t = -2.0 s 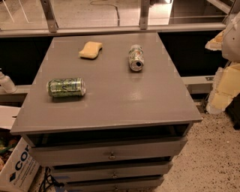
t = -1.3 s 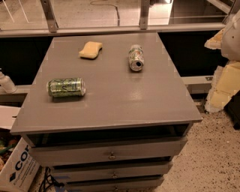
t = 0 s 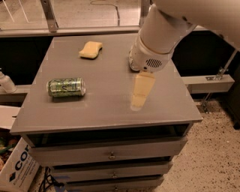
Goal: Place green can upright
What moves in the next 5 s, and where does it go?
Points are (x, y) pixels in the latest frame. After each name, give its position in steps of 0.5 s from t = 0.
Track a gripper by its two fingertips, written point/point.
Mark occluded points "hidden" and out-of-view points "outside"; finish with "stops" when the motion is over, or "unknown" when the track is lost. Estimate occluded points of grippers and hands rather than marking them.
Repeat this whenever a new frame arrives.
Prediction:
green can: (66, 87) (66, 87) (66, 87) (66, 87) (66, 87) (66, 87) (66, 87) (68, 85) (76, 82) (81, 79) (75, 75)
robot gripper: (135, 109)/(134, 51) (119, 112)/(118, 54) (112, 110)/(112, 54) (90, 107)/(92, 54) (69, 107)/(74, 54) (55, 106)/(62, 55) (45, 105)/(54, 57) (53, 98)/(59, 69) (64, 92)/(68, 74) (68, 90)/(72, 71) (60, 85)/(66, 66)

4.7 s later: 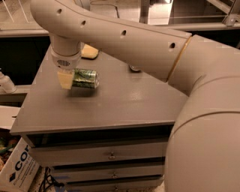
green can: (80, 78) (72, 74) (65, 71) (57, 69) (56, 68) (65, 73) (71, 77) (73, 78) (74, 78) (76, 78) (81, 77)
robot gripper: (67, 88)/(71, 69) (57, 83)/(63, 64) (48, 78)/(53, 59) (40, 73)/(42, 54) (39, 70)/(41, 50) (50, 75)/(52, 56) (56, 79)/(59, 60) (59, 80)/(63, 62) (60, 80)/(64, 61) (64, 83)/(69, 61) (76, 91)/(85, 59)

